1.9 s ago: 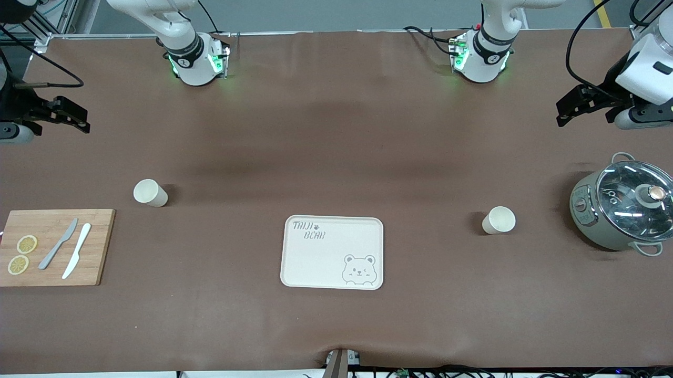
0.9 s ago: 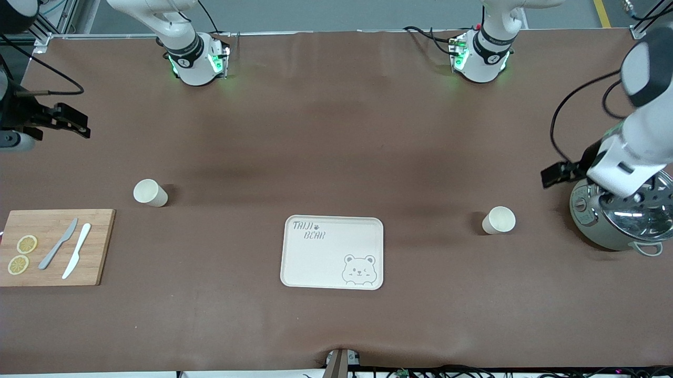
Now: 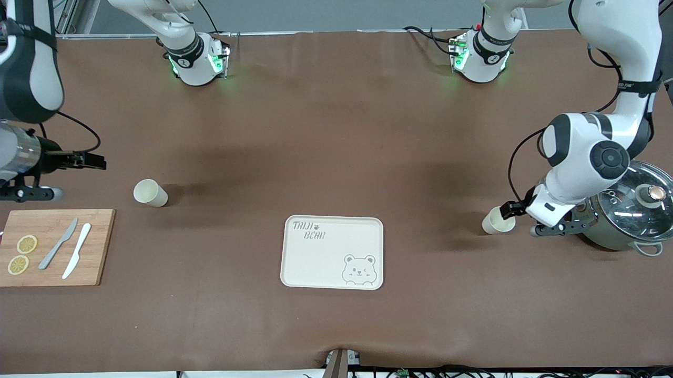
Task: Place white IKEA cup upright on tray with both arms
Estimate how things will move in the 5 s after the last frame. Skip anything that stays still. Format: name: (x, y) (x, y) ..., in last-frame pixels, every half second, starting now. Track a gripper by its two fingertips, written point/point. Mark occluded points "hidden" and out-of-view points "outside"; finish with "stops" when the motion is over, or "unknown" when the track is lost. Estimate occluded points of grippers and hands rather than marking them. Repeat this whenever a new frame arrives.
white cup: (150, 193) (150, 193) (150, 193) (151, 192) (152, 192) (151, 189) (156, 189) (193, 199) (250, 220) (287, 236) (305, 239)
white cup: (498, 220) (498, 221) (499, 223) (465, 233) (432, 243) (396, 248) (372, 242) stops
robot's left gripper: (504, 217)/(529, 214) (502, 222)/(522, 219) (509, 223)/(510, 223) (489, 235)/(490, 235) (446, 245)/(447, 245) (402, 246)/(403, 246) (377, 238)/(378, 237) (369, 245)/(384, 235) (424, 254)/(451, 235) (487, 244)/(519, 227) (519, 237)/(551, 219)
robot's right gripper: (69, 166)/(105, 166) (97, 174)/(129, 175) (114, 177)/(143, 178) (123, 184)/(144, 185) (135, 190)/(145, 190) (141, 187)/(142, 187) (138, 185)/(139, 185) (177, 193)/(178, 193) (246, 213)/(247, 213) (282, 232)/(283, 233) (298, 230)/(299, 231)

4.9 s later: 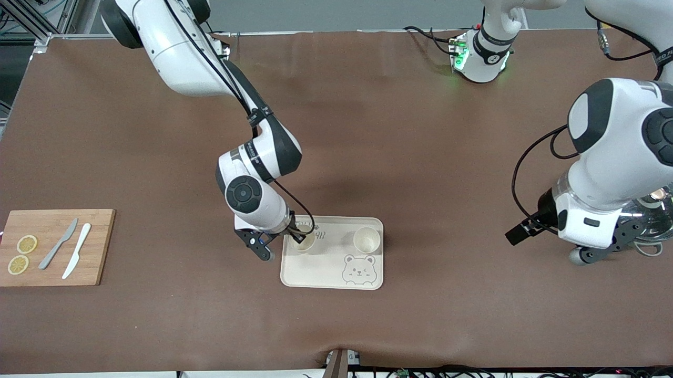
robot's left gripper: (512, 240)/(544, 221) (547, 232)/(583, 219) (571, 217)/(611, 208) (594, 198)/(637, 192) (596, 183)/(640, 177) (589, 161)/(632, 155) (584, 147)/(629, 142) (576, 142)/(620, 138) stops
robot's right gripper: (295, 230)/(296, 231) (296, 231)/(297, 232) (288, 223)/(301, 235) (261, 206)/(284, 229) (200, 182)/(226, 206) (134, 167)/(166, 184) (85, 154)/(123, 161) (60, 141)/(100, 144) (48, 139)/(89, 140) (47, 133)/(89, 133) (48, 132)/(90, 132)

